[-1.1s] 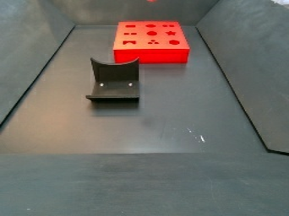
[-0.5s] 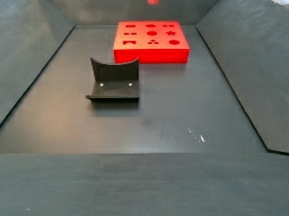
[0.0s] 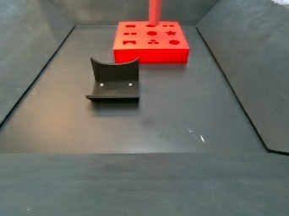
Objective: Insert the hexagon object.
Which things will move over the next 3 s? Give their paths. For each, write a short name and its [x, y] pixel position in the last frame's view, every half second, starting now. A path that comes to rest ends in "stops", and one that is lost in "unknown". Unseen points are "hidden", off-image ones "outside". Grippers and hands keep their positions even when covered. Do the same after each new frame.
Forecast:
red hexagonal peg: [155, 12] [166, 10] [166, 14] [173, 17] [174, 20] [177, 21] [177, 21]

